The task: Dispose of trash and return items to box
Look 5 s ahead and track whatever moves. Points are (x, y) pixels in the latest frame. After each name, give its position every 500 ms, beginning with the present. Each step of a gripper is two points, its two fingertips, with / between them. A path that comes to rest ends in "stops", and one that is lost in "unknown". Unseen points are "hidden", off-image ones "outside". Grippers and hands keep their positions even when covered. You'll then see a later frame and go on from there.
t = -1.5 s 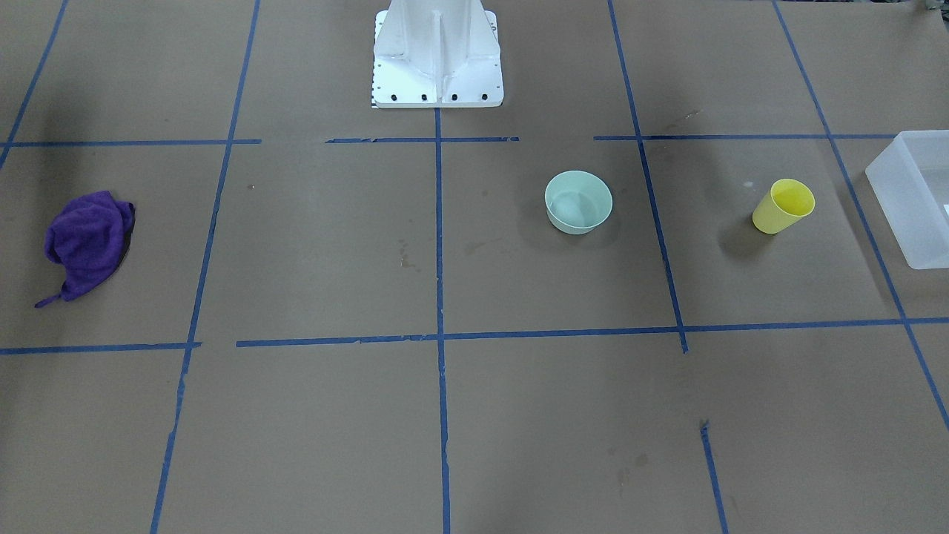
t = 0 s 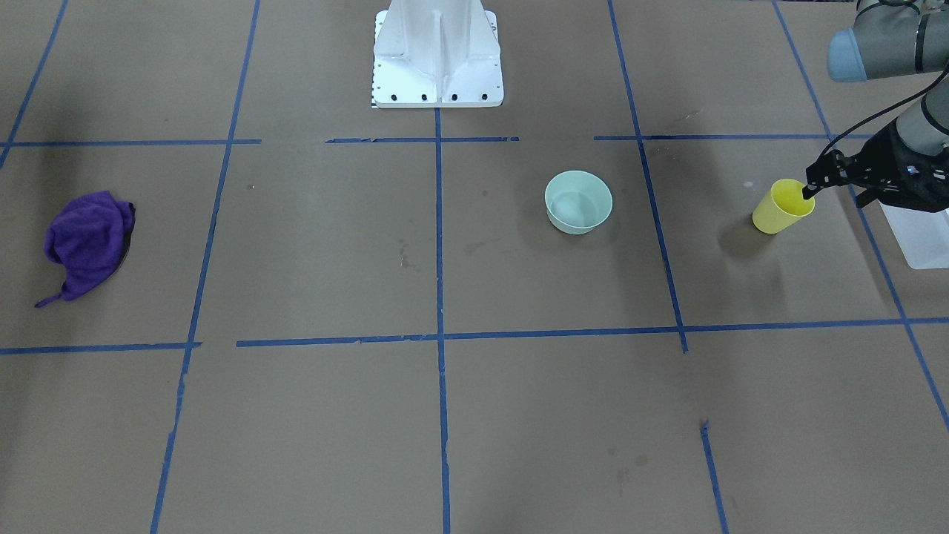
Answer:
yellow cup: (783, 206) (783, 206) (783, 206) (806, 204) (847, 199) (936, 199) (939, 203) stops
robot's left gripper: (855, 203)/(806, 195) (844, 200)/(797, 192) (833, 205)/(789, 196) (806, 207)/(795, 204) (842, 197)/(840, 197) outside outside outside outside outside outside

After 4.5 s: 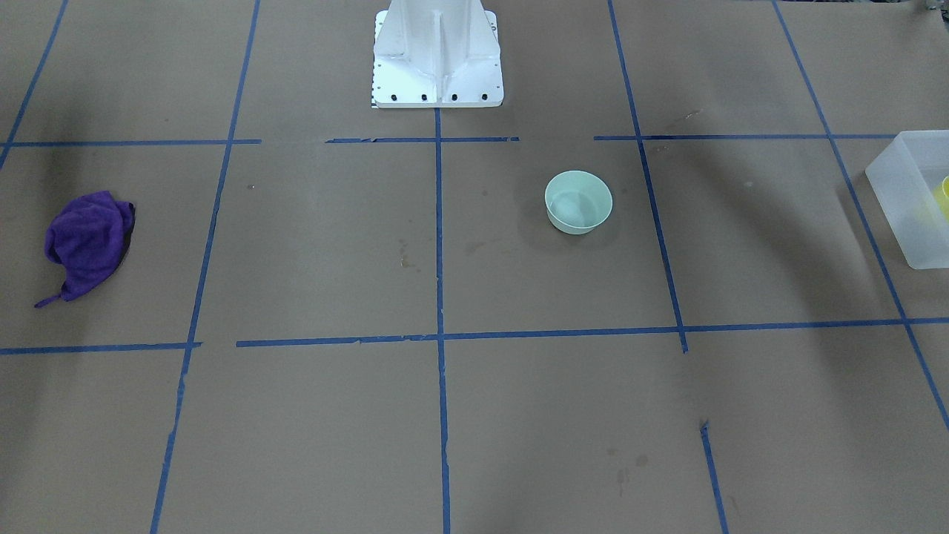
purple cloth: (87, 242) (87, 242) (87, 242) (87, 242) (87, 242) (82, 242) (74, 243) (27, 228) hidden hidden hidden
robot's left gripper: outside outside outside outside outside outside/(948, 206) outside/(905, 213) (803, 207)/(749, 204) (761, 201)/(708, 202) (746, 201)/(694, 202) (706, 197)/(654, 195)
robot's right gripper: outside outside (15, 198)/outside (92, 215)/(36, 220) (92, 215)/(37, 216) (97, 231)/(64, 232) (71, 228)/(68, 228) outside outside outside outside

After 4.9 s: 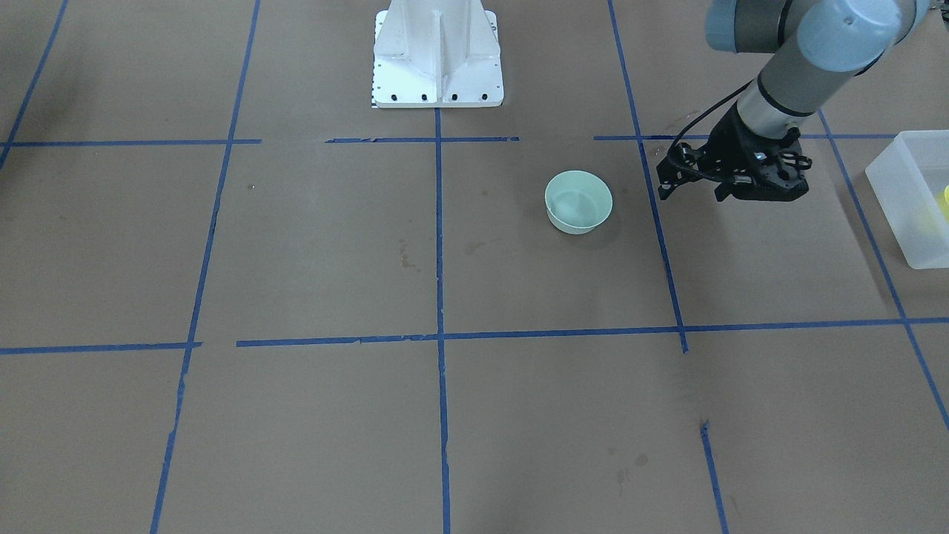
robot's left gripper: (715, 198)/(664, 196) (661, 198)/(613, 195) (627, 200)/(584, 196) (608, 202)/(594, 201) (620, 203)/(619, 203) (811, 223)/(809, 222) outside outside outside outside outside

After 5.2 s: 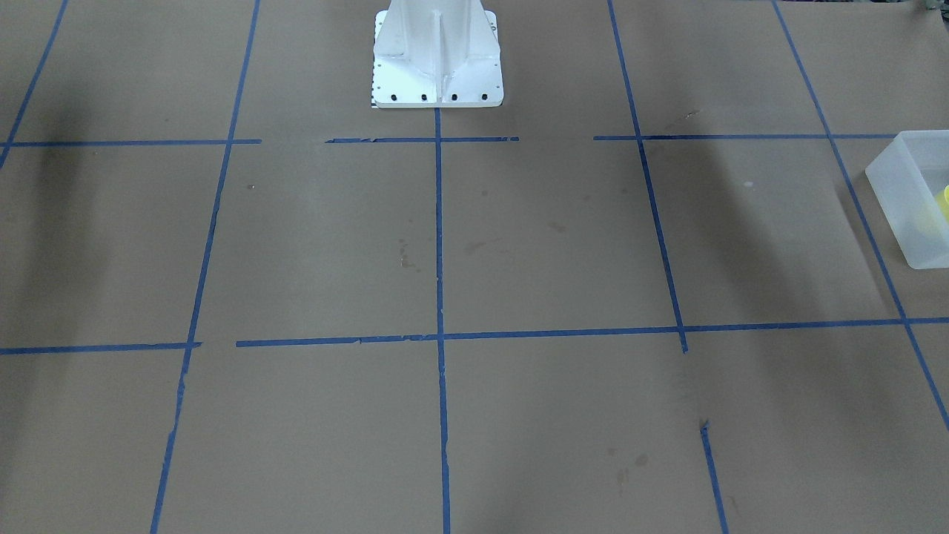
robot's left gripper: outside outside (944, 183)/(889, 175) (938, 176)/(884, 164) (947, 179)/(892, 167) outside outside outside outside outside outside

